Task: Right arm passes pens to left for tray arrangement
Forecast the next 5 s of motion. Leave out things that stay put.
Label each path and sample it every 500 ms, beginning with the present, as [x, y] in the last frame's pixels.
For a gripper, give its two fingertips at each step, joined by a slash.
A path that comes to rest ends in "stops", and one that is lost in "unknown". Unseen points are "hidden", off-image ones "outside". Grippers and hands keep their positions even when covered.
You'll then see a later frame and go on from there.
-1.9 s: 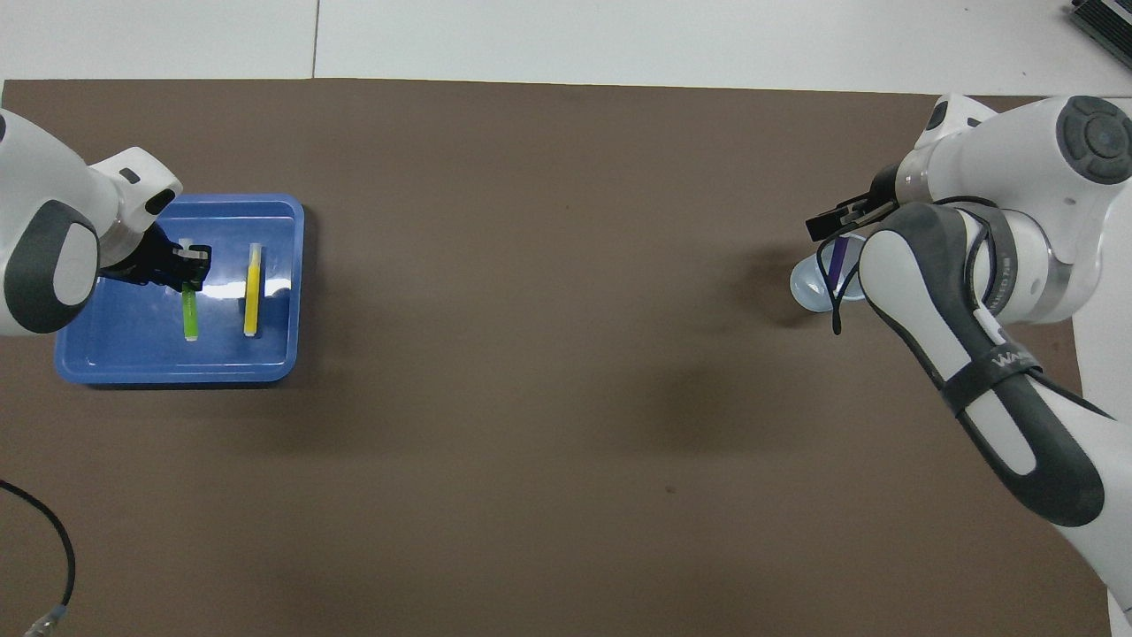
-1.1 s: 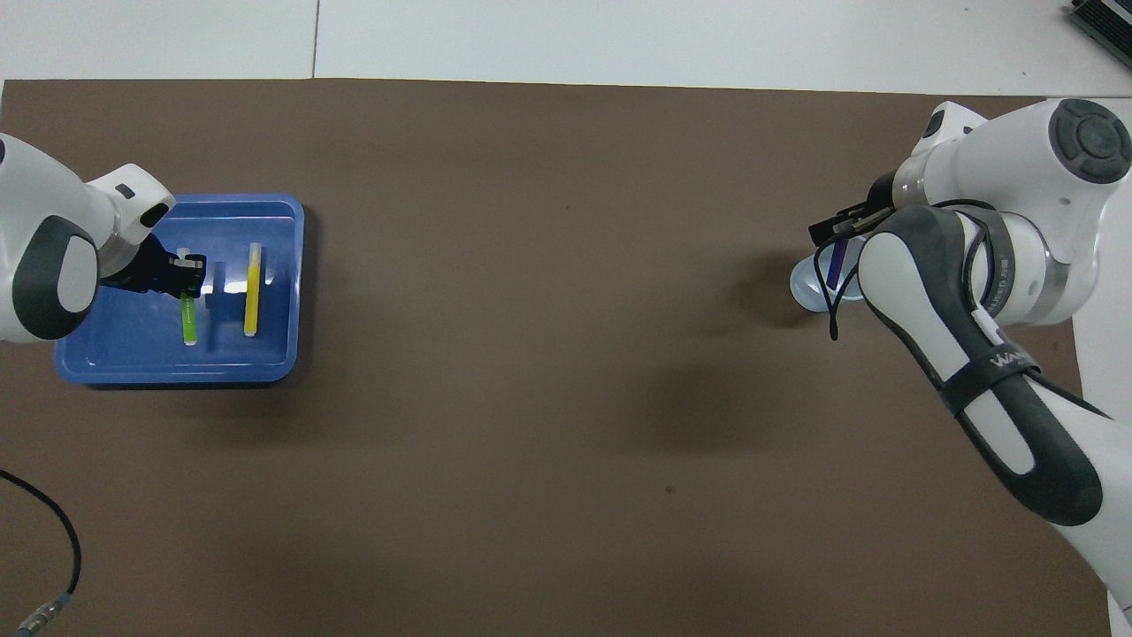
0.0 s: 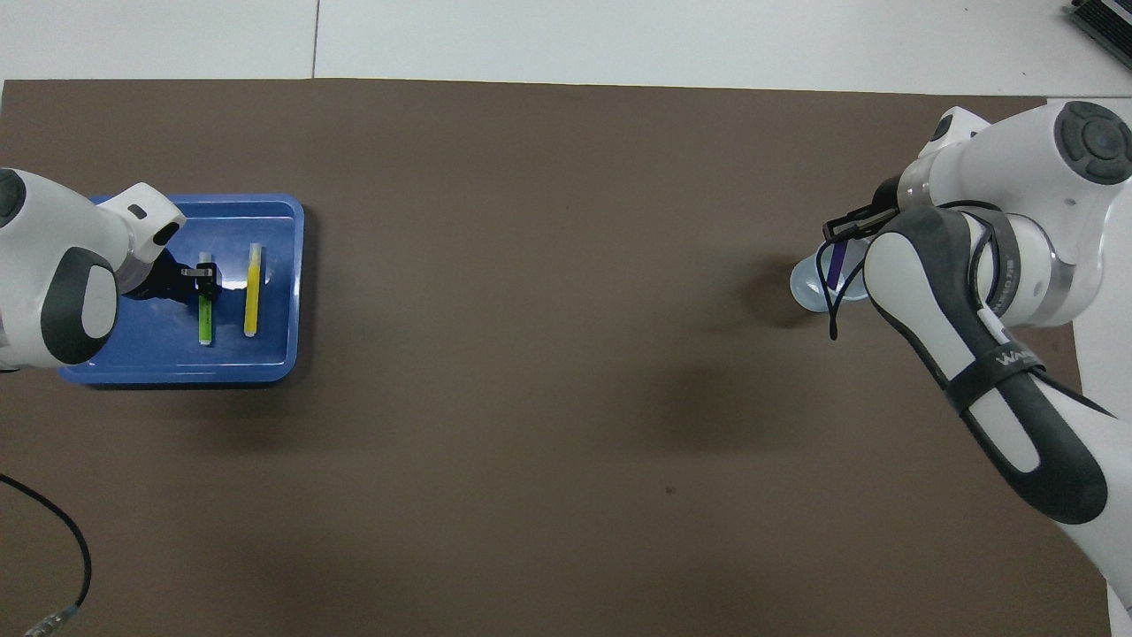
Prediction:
purple pen: [837, 262] [837, 262] [842, 262] [850, 264] [869, 264] [821, 271] [733, 280] [640, 274] [558, 268] [434, 262] [387, 273]
robot's left gripper: [213, 290]/[177, 294] [201, 268]/[135, 274] [156, 249]/[76, 254] [84, 249]/outside [125, 266]/[24, 272] [160, 280]/[73, 280] [190, 279]/[114, 287] [235, 268]/[172, 321] [265, 237]/[242, 327] [305, 203]/[318, 304] [344, 216]/[358, 313]
robot's right gripper: [845, 229]/[828, 234] [842, 232]/[831, 236] [850, 232]/[839, 235] [869, 222]/[857, 227] [885, 217]/[872, 222] [845, 223]/[831, 226] [769, 237]/[755, 233] [661, 240]/[650, 229] [562, 237]/[555, 222] [474, 258]/[469, 241] [446, 270]/[442, 253]

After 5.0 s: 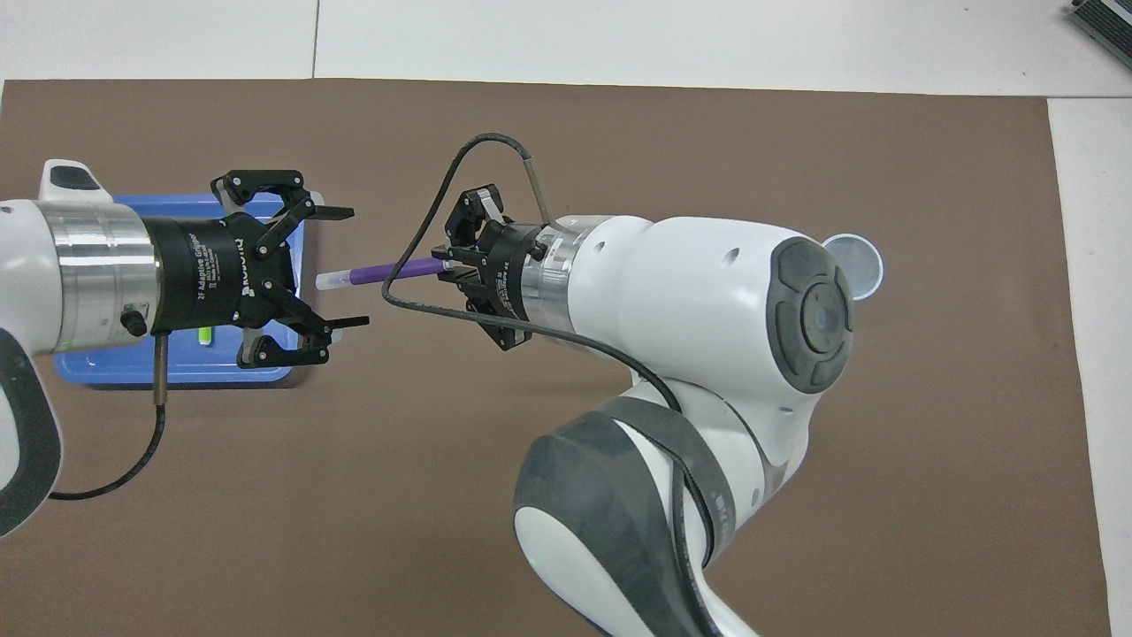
purple pen: [387, 273] [387, 273] [387, 272] [388, 268] [389, 266] [373, 282] [356, 334] [363, 389] [292, 402] [240, 379] [202, 328]
robot's left gripper: [344, 215]/[358, 313] [335, 209]/[351, 299] [354, 224]/[368, 295] [369, 253]/[373, 271] [369, 253]/[372, 270] [356, 269]/[356, 285] [336, 312]/[332, 327] [354, 360]/[345, 371] [266, 370]/[254, 377] [246, 343]/[233, 345] [206, 292]/[193, 291]
robot's right gripper: [446, 270]/[441, 253] [447, 269]/[443, 252] [447, 270]/[443, 252] [450, 264]/[445, 247] [450, 266]/[445, 246] [489, 298]/[464, 217] [643, 271]/[582, 214] [779, 256]/[702, 232] [919, 250]/[830, 247] [1024, 266]/[925, 278] [1066, 281]/[969, 297]

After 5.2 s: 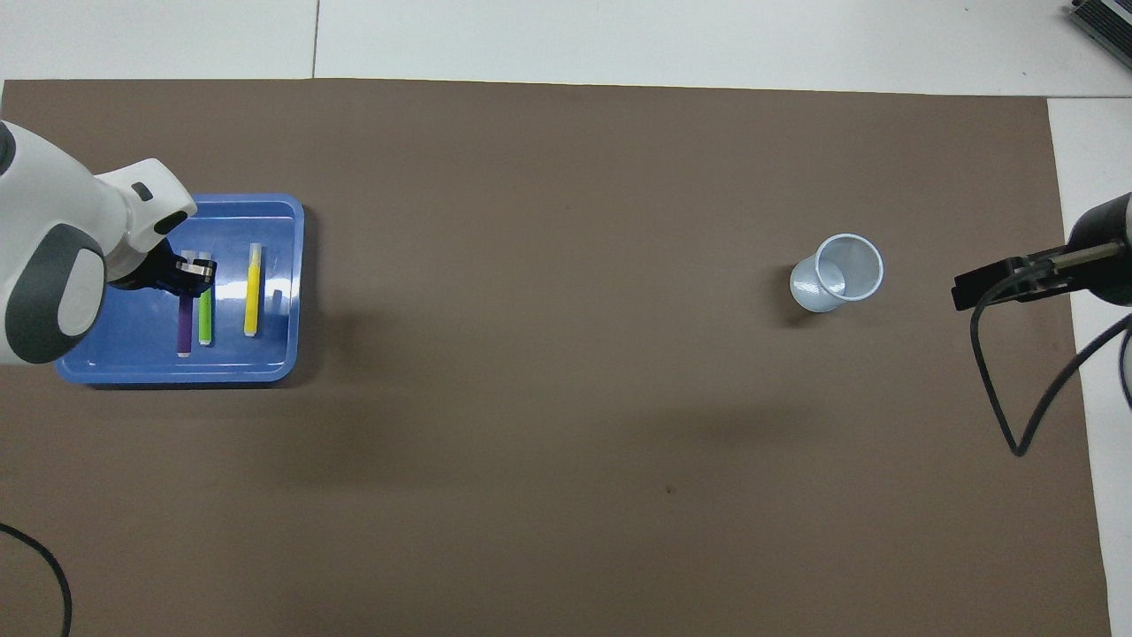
purple pen: [186, 306] [160, 287] [145, 278] stops
robot's left gripper: [187, 282]/[174, 282] [159, 262]/[147, 262] [147, 258]/[135, 257] [138, 261]/[127, 260] [146, 258]/[127, 256] [172, 260]/[111, 257] [138, 220]/[67, 212] [114, 223]/[29, 214] [58, 265]/outside [57, 270]/outside [63, 282]/outside
robot's right gripper: [1049, 282]/[955, 299] [1014, 282]/[922, 302] [1030, 288]/[936, 304] [1026, 295]/[932, 310] [1025, 284]/[931, 299] [1002, 280]/[911, 290] [1032, 282]/[940, 286] [1061, 284]/[968, 283] stops

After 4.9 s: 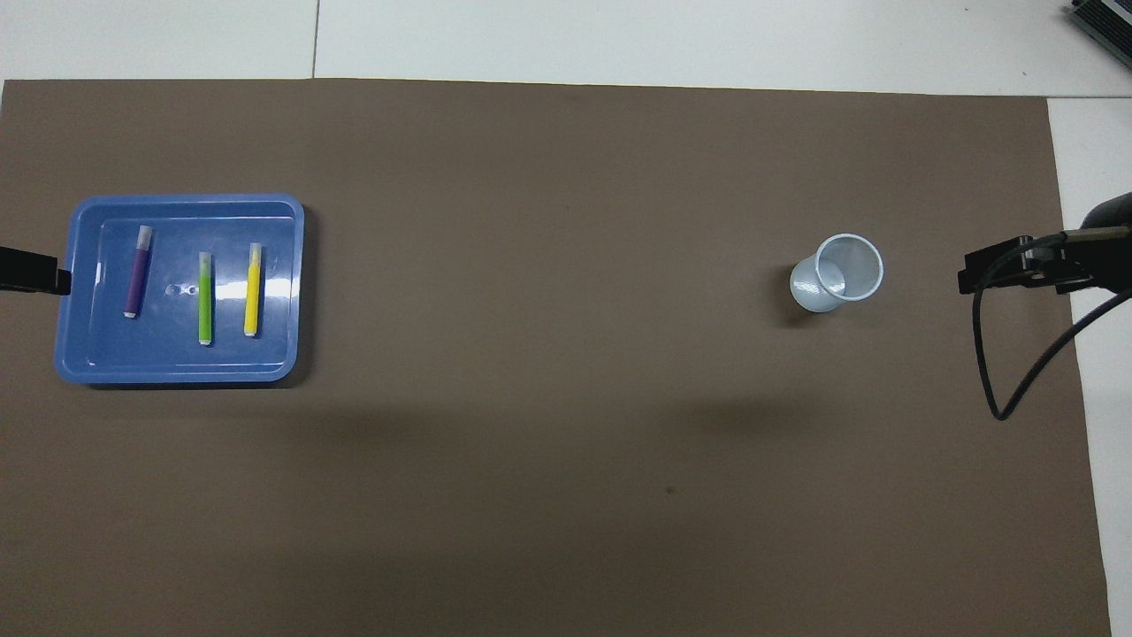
robot's left gripper: [59, 281]/outside [53, 287]/outside [50, 294]/outside [76, 298]/outside [87, 324]/outside [94, 324]/outside [93, 329]/outside stops

